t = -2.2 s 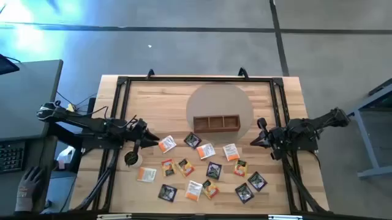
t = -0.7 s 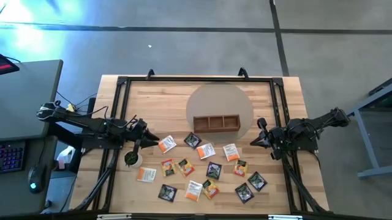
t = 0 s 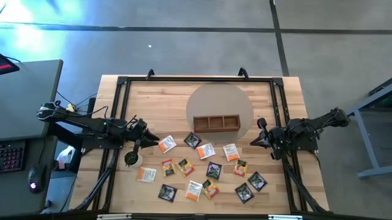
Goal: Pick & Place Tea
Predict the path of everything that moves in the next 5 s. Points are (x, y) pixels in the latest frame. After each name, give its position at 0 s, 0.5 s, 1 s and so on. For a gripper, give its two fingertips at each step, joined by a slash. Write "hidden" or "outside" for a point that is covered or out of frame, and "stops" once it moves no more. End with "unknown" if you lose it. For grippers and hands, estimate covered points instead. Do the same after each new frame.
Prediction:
robot's left gripper: (159, 140)/(158, 144) (159, 140)/(158, 144) (159, 140)/(158, 144) (160, 138)/(159, 142) (160, 137)/(159, 141) (158, 117)/(160, 122) (159, 120)/(160, 124) (160, 124)/(159, 128) (159, 121)/(159, 127) (159, 126)/(157, 131) (158, 123)/(157, 128)
robot's right gripper: (250, 145)/(250, 144) (250, 145)/(250, 144) (250, 145)/(250, 144) (250, 145)/(250, 144) (250, 139)/(249, 139) (249, 127)/(249, 126) (252, 116)/(252, 116) (248, 119)/(248, 118) (228, 143)/(228, 143) (234, 160)/(234, 156) (243, 162)/(243, 157)

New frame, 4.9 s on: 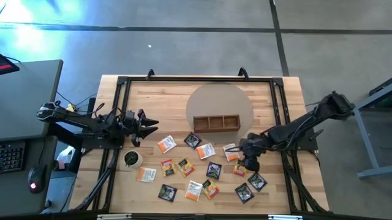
yellow and red tea packet: (241, 167) (240, 168) (238, 168) (235, 166) (221, 137) (206, 120) (201, 118) stops
robot's left gripper: (159, 123)/(158, 128) (172, 129)/(172, 135) (186, 135)/(187, 141) (186, 134)/(186, 139) (186, 132)/(187, 138) (186, 128)/(187, 135) (185, 127)/(187, 134) (185, 128)/(186, 134) (186, 134)/(186, 140) (171, 158)/(170, 164) (170, 167)/(167, 173)
robot's right gripper: (243, 161)/(243, 156) (240, 166)/(241, 161) (240, 162)/(240, 158) (236, 161)/(236, 160) (223, 133)/(223, 133) (209, 116)/(209, 116) (201, 116)/(201, 116) (202, 116)/(202, 114) (200, 119)/(201, 114) (199, 134)/(200, 129) (199, 134)/(200, 129)

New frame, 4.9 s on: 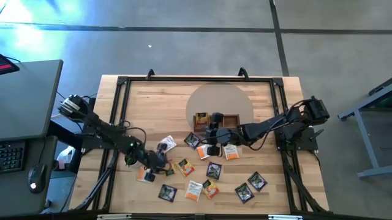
yellow and red tea packet: (168, 167) (168, 167) (172, 166) (180, 154) (183, 149) (184, 149) (185, 148) (188, 147) (193, 147) hidden hidden
robot's left gripper: (171, 165)/(168, 172) (171, 165)/(168, 171) (172, 163)/(171, 166) (179, 149)/(179, 150) (180, 144)/(180, 144) (180, 145)/(181, 145) (181, 146)/(181, 146) (182, 143)/(182, 143) (186, 143)/(186, 143) stops
robot's right gripper: (199, 134)/(200, 129) (199, 134)/(200, 129) (200, 134)/(200, 129) (195, 157)/(193, 152) (189, 156)/(187, 152) (189, 154)/(188, 151) (186, 151)/(184, 148) (189, 149)/(188, 149) (197, 148)/(197, 148) (209, 129)/(209, 129) (205, 120)/(205, 120)

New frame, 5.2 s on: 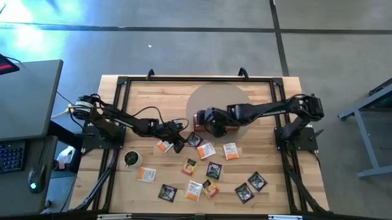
robot's right gripper: (206, 117)/(206, 117) (209, 116)/(208, 116) (206, 111)/(203, 110) (208, 109)/(207, 105) (207, 115)/(207, 113) (204, 115)/(205, 112) (203, 116)/(203, 114) (202, 116)/(202, 116) (204, 115)/(204, 115) (204, 121)/(203, 119) (205, 118)/(204, 113)

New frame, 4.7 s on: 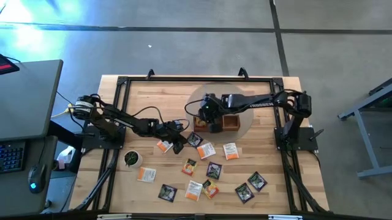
robot's left gripper: (186, 140)/(187, 143) (186, 136)/(188, 140) (186, 137)/(188, 140) (186, 137)/(188, 140) (186, 137)/(188, 140) (186, 137)/(188, 140) (186, 137)/(188, 140) (186, 137)/(188, 140) (186, 137)/(188, 140) (188, 146)/(188, 150) (185, 153)/(186, 156)
robot's right gripper: (204, 119)/(203, 115) (203, 124)/(203, 119) (201, 115)/(201, 113) (199, 117)/(198, 112) (199, 118)/(199, 115) (201, 115)/(201, 115) (200, 122)/(199, 122) (197, 121)/(197, 119) (200, 116)/(198, 111) (201, 145)/(199, 141) (196, 168)/(195, 165)

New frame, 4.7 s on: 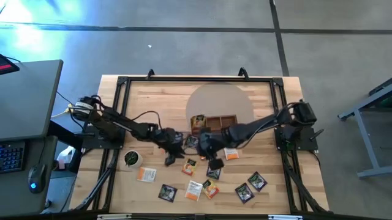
yellow and red tea packet: (189, 167) (189, 167) (188, 167) (187, 166) hidden hidden (198, 125) stops
robot's left gripper: (185, 155)/(185, 159) (186, 155)/(186, 159) (189, 159)/(189, 162) (188, 161)/(188, 164) (190, 161)/(190, 161) (204, 124)/(204, 124) (197, 118)/(197, 119) (196, 120)/(197, 122) (196, 119)/(198, 124) (188, 125)/(189, 131) (178, 138)/(179, 144)
robot's right gripper: (200, 157)/(199, 153) (195, 170)/(195, 170) (195, 170)/(195, 170) (195, 167)/(195, 167) (202, 164)/(202, 163) (215, 157)/(215, 157) (218, 167)/(218, 167) (217, 172)/(217, 172) (216, 172)/(216, 172) (211, 178)/(211, 177) (207, 191)/(206, 186)

